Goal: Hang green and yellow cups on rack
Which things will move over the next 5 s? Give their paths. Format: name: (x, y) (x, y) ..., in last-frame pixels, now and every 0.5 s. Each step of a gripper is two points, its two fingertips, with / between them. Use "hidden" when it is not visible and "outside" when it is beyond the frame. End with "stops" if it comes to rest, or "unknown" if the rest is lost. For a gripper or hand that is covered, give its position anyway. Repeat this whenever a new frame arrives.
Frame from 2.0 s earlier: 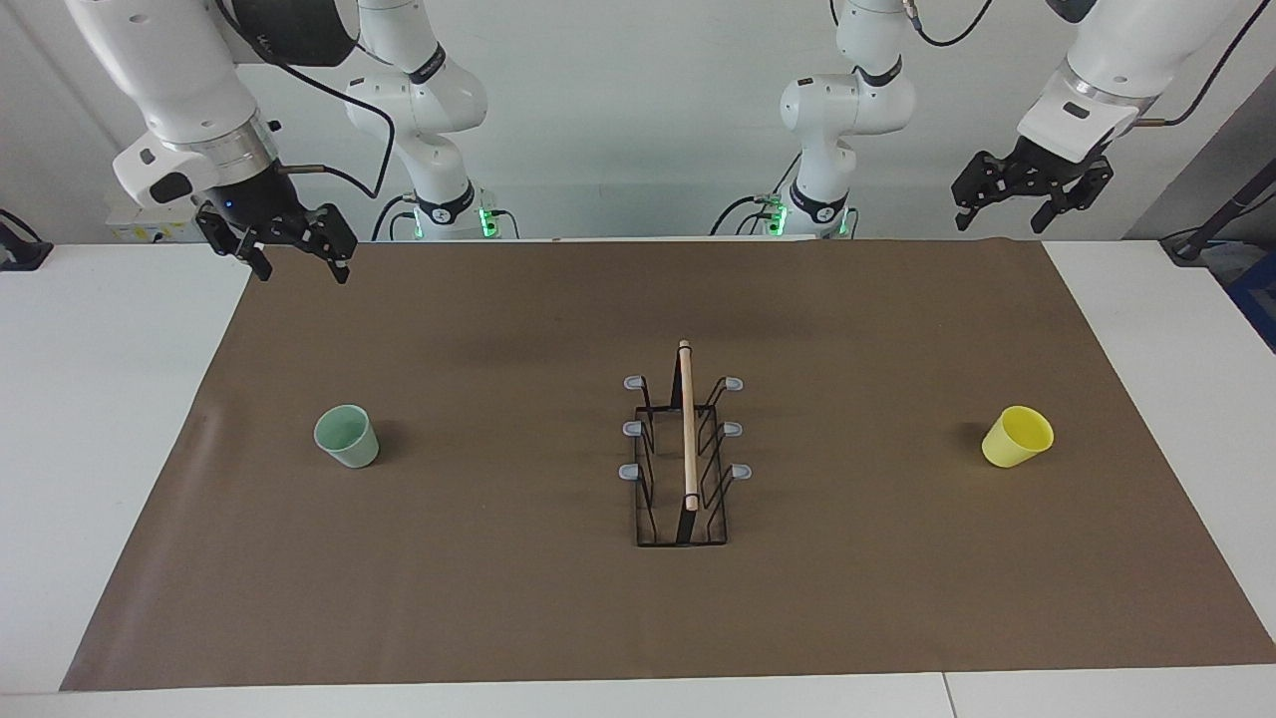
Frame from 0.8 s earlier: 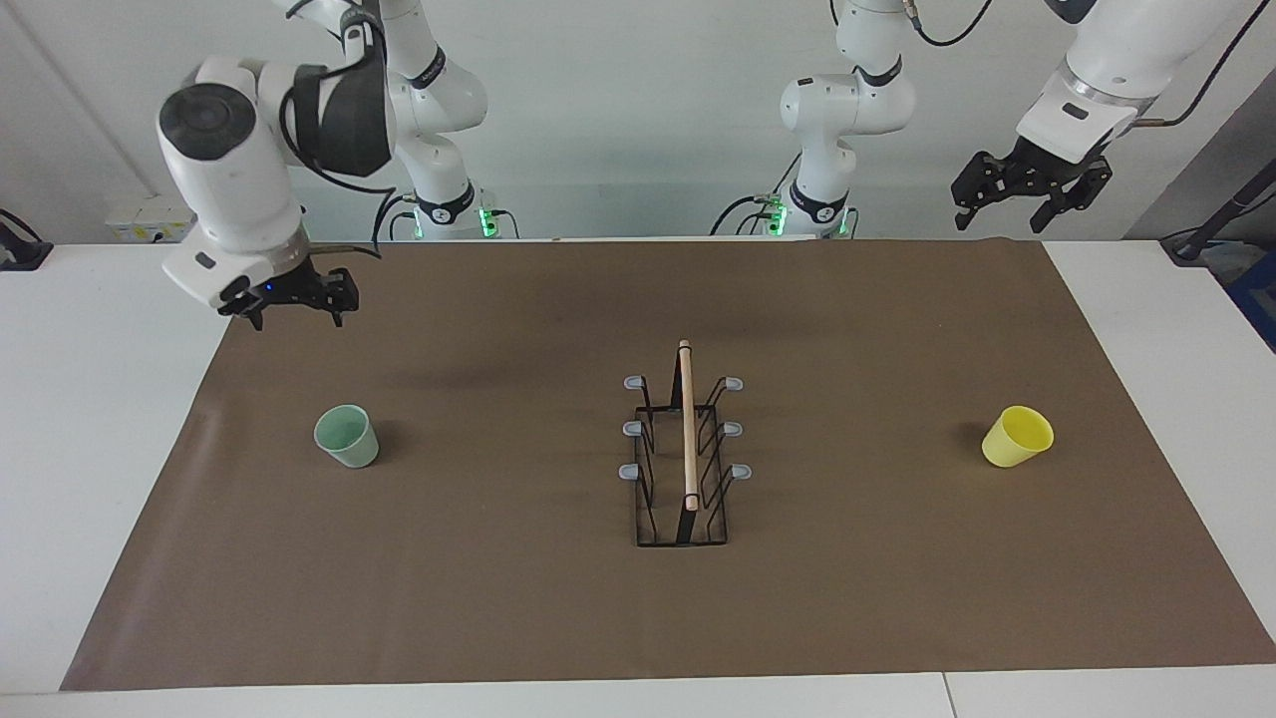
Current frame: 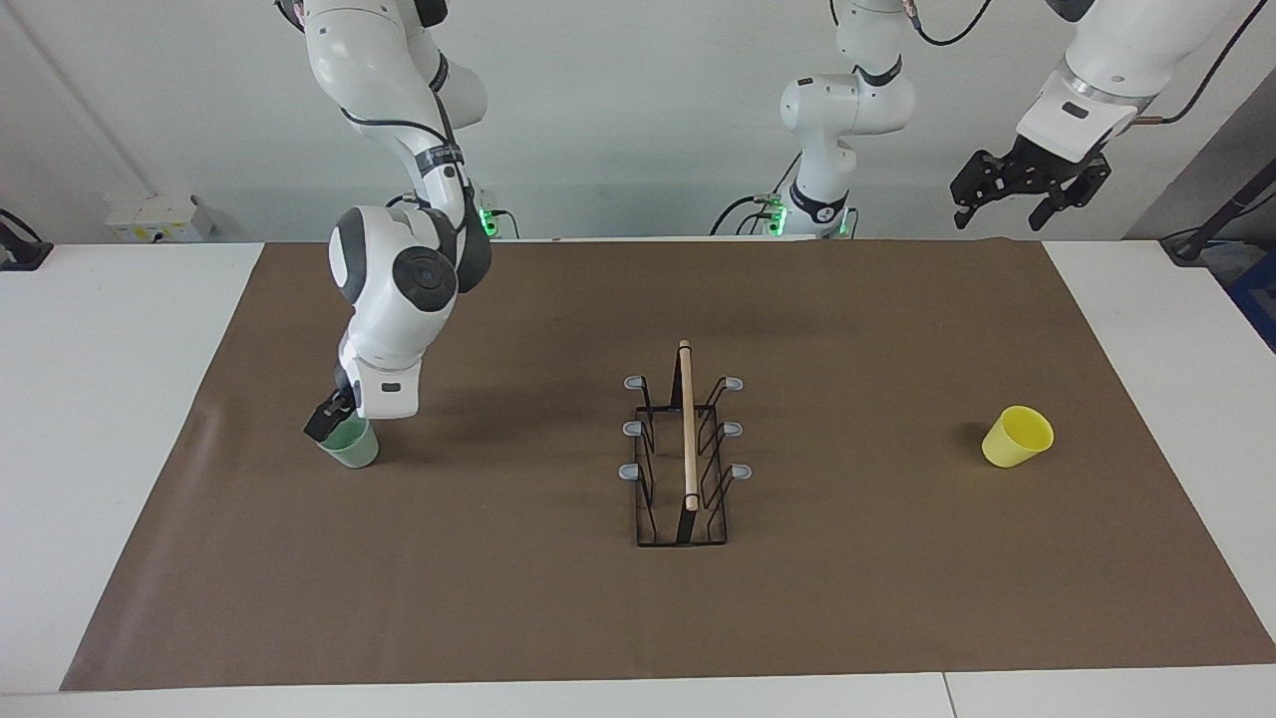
green cup: (347, 435) (347, 435) (347, 435) (347, 435) (345, 435) (338, 434) (334, 429) (327, 417) (328, 400) (393, 396) (474, 395)
robot's left gripper: (966, 218)/(1035, 217) (1040, 273)/(1092, 265) (1091, 360)/(1123, 338) (1095, 405)/(1089, 367) (1078, 418)/(1054, 378) (1094, 429)/(1056, 389) (1075, 448)/(1035, 406) (1048, 456)/(1006, 415) (1051, 453)/(1003, 415) (1036, 458)/(988, 422) (1040, 466)/(990, 433)
robot's right gripper: (328, 436)/(361, 393) (347, 450)/(364, 403) (351, 459)/(363, 410) (346, 462)/(354, 413) (342, 461)/(349, 412) (333, 462)/(339, 413) (332, 458)/(336, 422) (322, 447)/(337, 412) (305, 416)/(338, 385) (342, 404)/(383, 374) (457, 418)/(497, 383)

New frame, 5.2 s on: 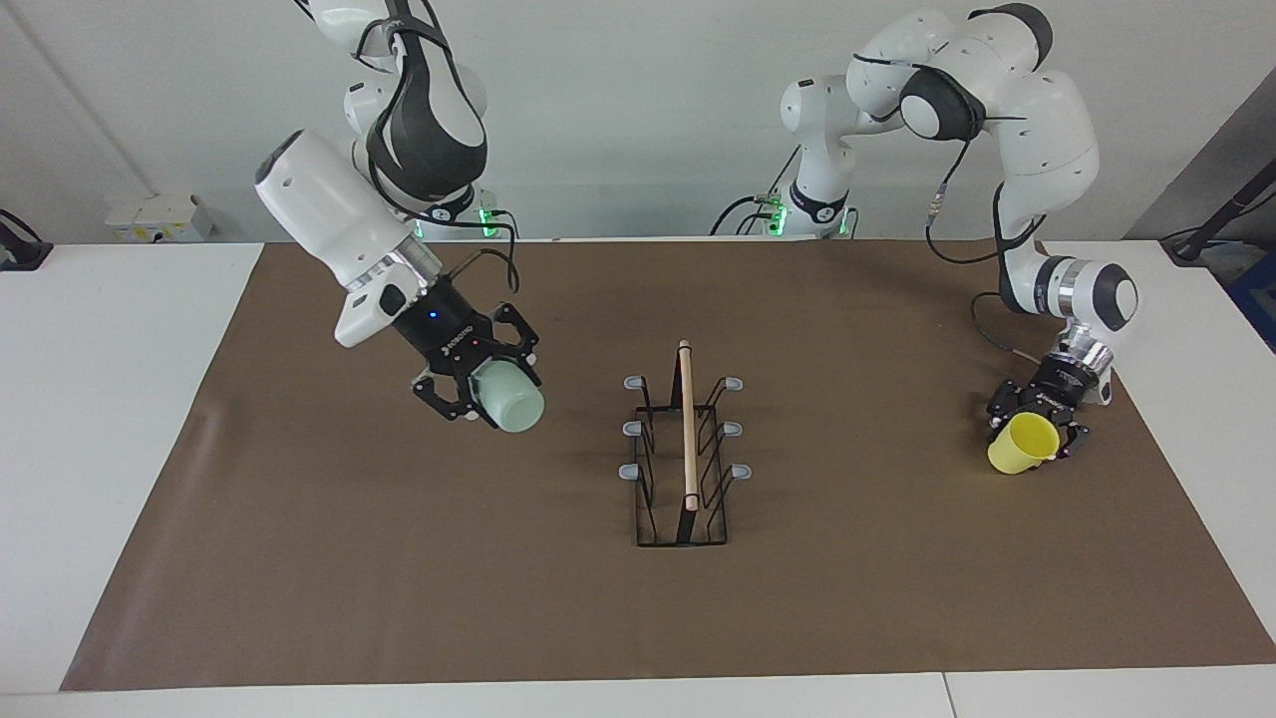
green cup: (506, 395) (554, 353) (583, 344) (612, 349) (624, 357) (630, 363) (633, 372) (638, 401) stops
yellow cup: (1023, 443) (1031, 444) (1061, 421) (1067, 392) (1039, 368) (1011, 346) (1009, 335) (978, 339) (922, 349) (858, 343) (801, 360)
robot's left gripper: (1034, 468)/(996, 444) (1046, 468)/(1007, 445) (1087, 445)/(1043, 421) (1092, 416)/(1049, 390) (1049, 409)/(1016, 380) (1034, 373)/(1012, 345) (1038, 363)/(1018, 331) (1007, 364)/(992, 331) (944, 367)/(935, 334) (877, 354)/(877, 322) (811, 374)/(816, 341)
robot's right gripper: (506, 423)/(545, 386) (556, 381)/(587, 340) (583, 373)/(613, 333) (618, 377)/(645, 338) (629, 388)/(656, 351) (632, 391)/(658, 354) (640, 399)/(664, 363) (628, 403)/(663, 355) (551, 400)/(598, 358) (449, 428)/(496, 388) (374, 439)/(424, 399)

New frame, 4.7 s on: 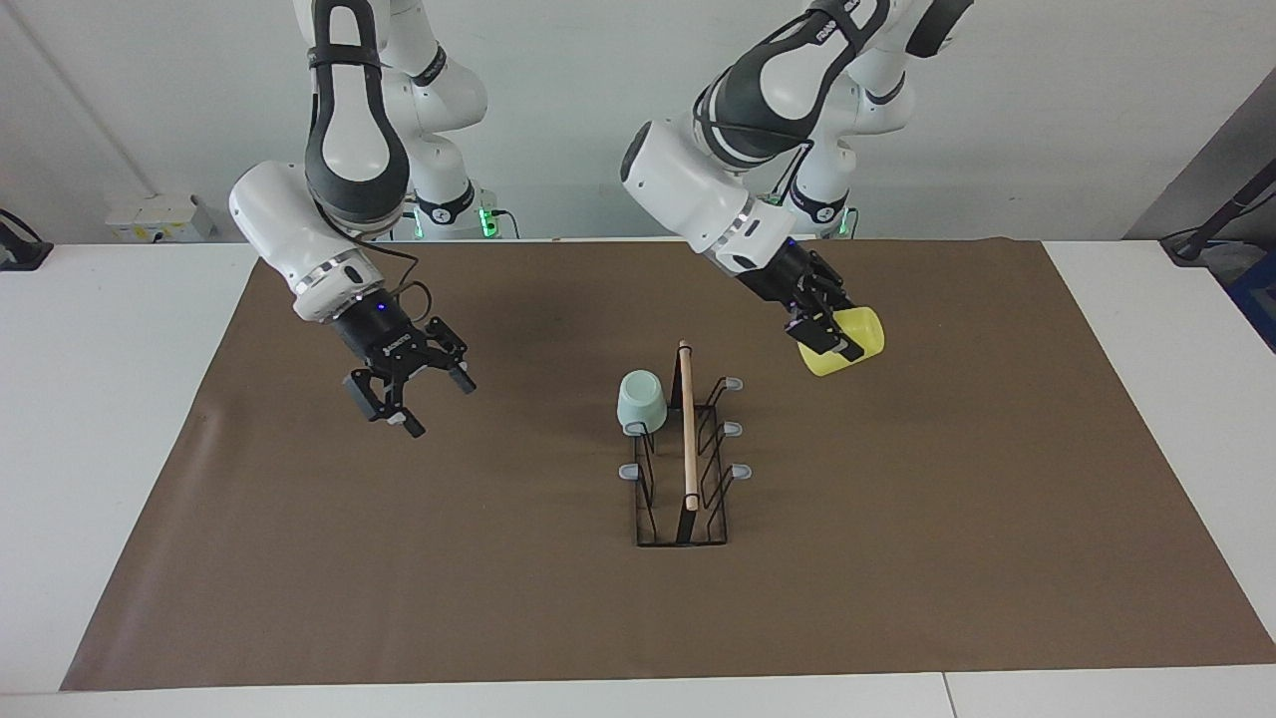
yellow cup: (841, 341) (785, 367) (770, 375) (750, 371) (741, 373) (730, 392) stops
robot's left gripper: (861, 354)/(861, 323) (799, 382)/(806, 349) (778, 392)/(787, 358) (752, 382)/(764, 351) (750, 389)/(760, 358) (725, 385)/(741, 345) (719, 378)/(736, 335) (770, 356)/(781, 307) (856, 347)/(883, 294) (915, 321)/(963, 280) (946, 280)/(1014, 273)
robot's right gripper: (424, 432)/(471, 392) (350, 441)/(401, 400) (262, 418)/(327, 380) (248, 363)/(325, 346) (244, 277)/(318, 281) (272, 260)/(339, 265) (266, 271)/(334, 276) stops

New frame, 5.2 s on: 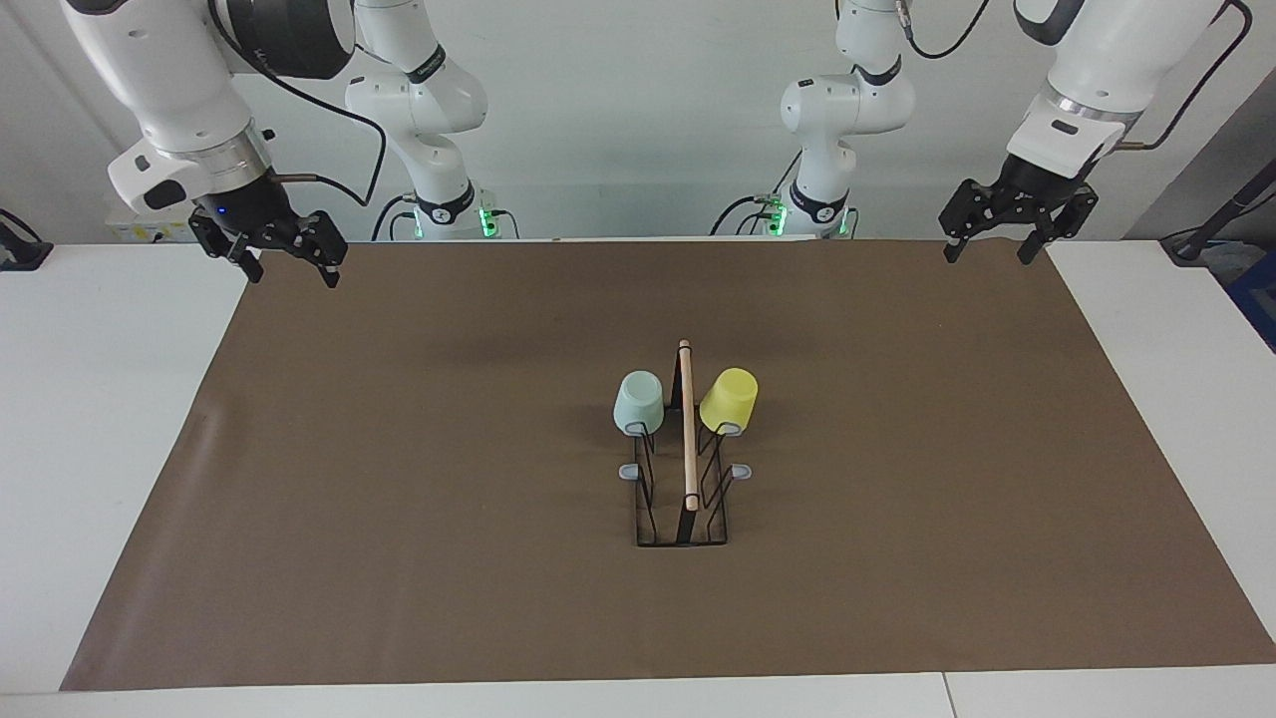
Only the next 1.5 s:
robot's left gripper: (954, 257)/(1022, 258) (968, 231)/(1037, 234) stops

